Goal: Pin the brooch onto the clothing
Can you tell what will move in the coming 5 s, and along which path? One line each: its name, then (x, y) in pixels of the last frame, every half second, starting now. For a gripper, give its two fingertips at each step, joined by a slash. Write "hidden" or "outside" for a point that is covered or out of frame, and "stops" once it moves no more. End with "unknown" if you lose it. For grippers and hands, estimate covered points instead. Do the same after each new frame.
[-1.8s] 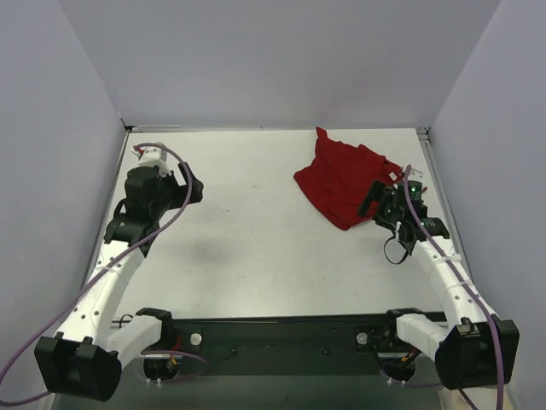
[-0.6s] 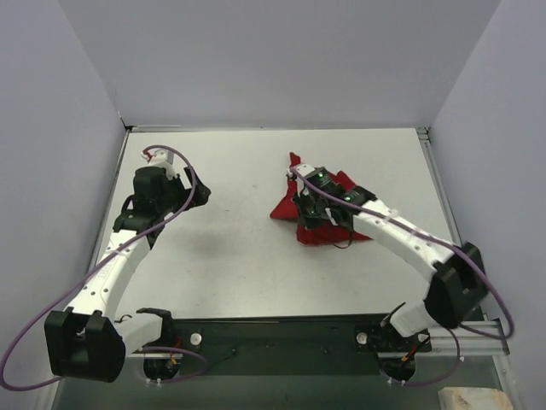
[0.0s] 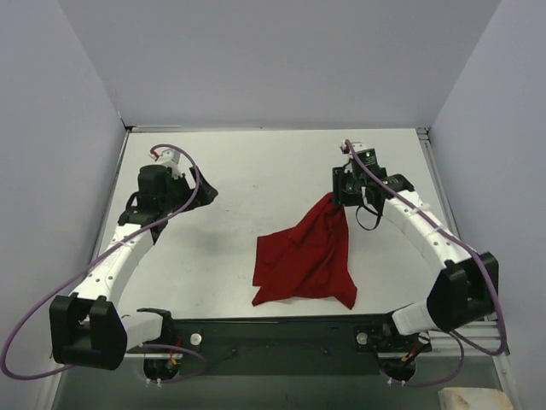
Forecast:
red T-shirt: (308, 261) (309, 256) (310, 256) (310, 255) (302, 248) (288, 237) (279, 233) (272, 224) (277, 224) (283, 249) (282, 249)
robot's left gripper: (193, 198)/(216, 192) (245, 230)/(266, 230) (245, 298)/(262, 296) (262, 294)/(262, 294) (296, 141)/(296, 141) (275, 147)/(275, 147) (230, 147)/(230, 147) (208, 140)/(208, 140) (227, 146)/(227, 146) (300, 221)/(301, 221) (279, 227)/(302, 232)
robot's right gripper: (334, 199)/(346, 198) (330, 206)/(360, 207) (330, 223)/(359, 225) (331, 221)/(361, 223) (334, 216)/(365, 215) (305, 234)/(332, 223) (280, 280)/(300, 266) (312, 234)/(315, 233) (366, 197)/(405, 196) (346, 206)/(380, 209) (330, 232)/(361, 237)

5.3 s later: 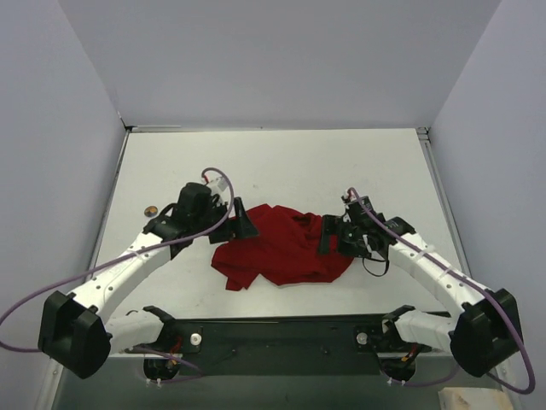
red T-shirt: (282, 248) (282, 248) (282, 246) (294, 240) (304, 239) (307, 240) (307, 240) (307, 234) (295, 192) (292, 190) (291, 213)
robot's left gripper: (237, 236)/(258, 232) (213, 252)/(230, 241) (208, 258)/(227, 249) (226, 271)/(249, 269) (235, 271)/(252, 269) (254, 284)/(269, 281) (271, 276)/(272, 275) (267, 207)/(267, 207) (232, 92)/(232, 92) (161, 119)/(162, 119) (179, 106)/(179, 107)
robot's right gripper: (318, 251)/(347, 254) (309, 265)/(321, 266) (306, 225)/(308, 226) (345, 192)/(347, 193) (380, 198)/(382, 200) (378, 211)/(380, 212) (378, 211)/(380, 213) (380, 195)/(382, 197) (392, 120)/(394, 122) (418, 157)/(421, 155) (410, 150)/(413, 148)

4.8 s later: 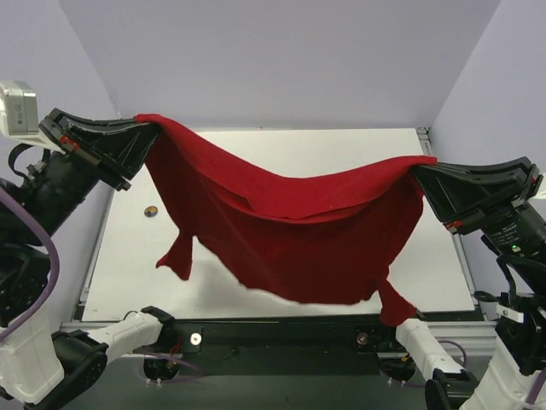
red T-shirt: (292, 225) (289, 198) (290, 166) (297, 196) (291, 223) (280, 135) (281, 130) (289, 197) (292, 213) (292, 218) (292, 220)
robot's left gripper: (163, 115)/(164, 115) (199, 102)/(200, 102) (167, 83)/(167, 83) (140, 117)/(140, 117) (196, 104)/(196, 104) (174, 60)/(174, 60) (174, 107)/(174, 107) (213, 257)/(213, 257) (216, 279)/(217, 279) (199, 292)/(220, 277) (212, 233)/(233, 224)
robot's right gripper: (415, 159)/(417, 157) (394, 122)/(396, 122) (419, 112)/(421, 112) (439, 154)/(442, 153) (403, 117)/(406, 118) (393, 71)/(396, 72) (401, 112)/(403, 113) (373, 255)/(375, 256) (372, 281)/(374, 283) (362, 273)/(382, 293) (365, 232)/(390, 251)

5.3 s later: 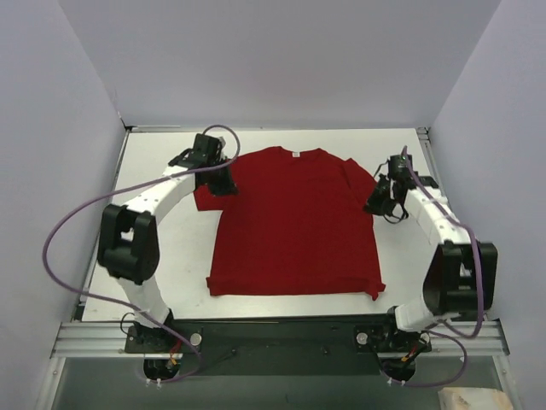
red T-shirt: (292, 220) (292, 220) (288, 205) (287, 203) (287, 202) (287, 202) (287, 202) (287, 202) (287, 202) (286, 206) (285, 221)
robot's left gripper: (237, 192)/(237, 192) (249, 172)/(249, 172) (231, 162)/(231, 162) (231, 161)/(239, 155) (211, 200)/(229, 192) (201, 266)/(220, 255) (202, 273)/(220, 262) (204, 284)/(217, 277) (213, 273)/(213, 273) (208, 274)/(208, 274) (200, 301)/(201, 301)
robot's right gripper: (365, 209)/(367, 210) (352, 187)/(354, 188) (369, 174)/(371, 175) (368, 172)/(370, 173) (360, 203)/(380, 217) (364, 237)/(380, 248) (367, 240)/(369, 241) (369, 241)/(370, 243) (368, 243)/(370, 244) (372, 254)/(373, 255) (375, 280)/(380, 284)

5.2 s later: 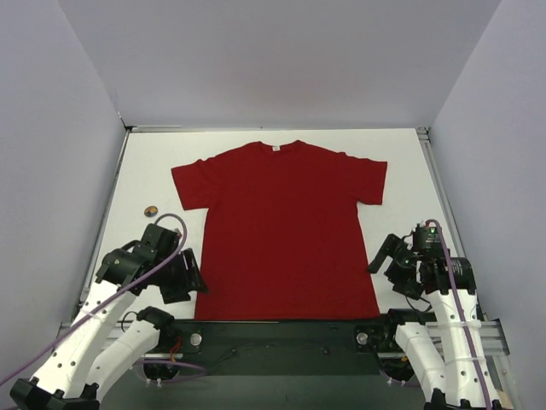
small round multicoloured brooch: (151, 211) hidden hidden hidden hidden hidden (151, 211) (161, 216) (175, 227) (188, 240) (189, 240)
robot's left gripper: (190, 298)/(208, 290) (228, 224)/(230, 224) (238, 212)/(238, 212) (227, 203)/(234, 201) (141, 201)/(155, 188) (135, 209)/(149, 197) (141, 213)/(150, 206) (151, 220)/(159, 215) (170, 228)/(178, 224) (178, 239)/(190, 234) (179, 235)/(187, 230)
robot's right gripper: (367, 270)/(394, 288) (358, 226)/(374, 234) (346, 211)/(348, 212) (341, 201)/(352, 206) (290, 185)/(313, 187) (254, 203)/(276, 203) (241, 206)/(262, 207) (240, 211)/(260, 212) (231, 221)/(251, 221) (213, 231)/(230, 230) (195, 239)/(208, 239)

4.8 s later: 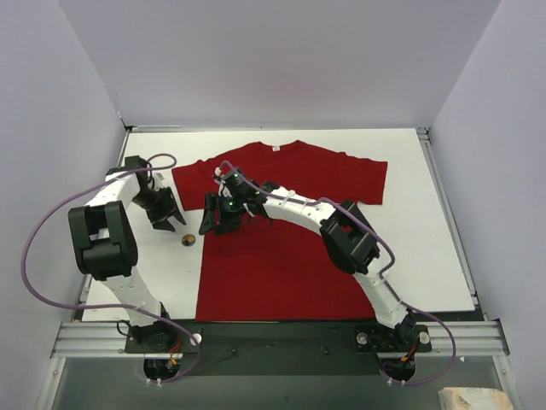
small round multicoloured brooch: (189, 240) (189, 240) (188, 241) (188, 243) (188, 243) (188, 242) (189, 242) (190, 243) (190, 242) (198, 236) (233, 211)
robot's left gripper: (175, 230)/(186, 224) (182, 236)/(189, 231) (181, 241)/(188, 236) (181, 244)/(189, 239) (182, 244)/(189, 238) (182, 244)/(188, 238) (184, 244)/(189, 238) (183, 244)/(186, 242) (185, 244)/(187, 243) (183, 244)/(187, 241) (172, 200)/(192, 193)
robot's right gripper: (201, 233)/(214, 234) (193, 242)/(203, 243) (187, 241)/(196, 243) (188, 241)/(196, 243) (190, 241)/(196, 244) (190, 238)/(195, 241) (193, 237)/(198, 240) (189, 241)/(202, 245) (185, 241)/(195, 244) (193, 244)/(195, 244) (242, 207)/(244, 207)

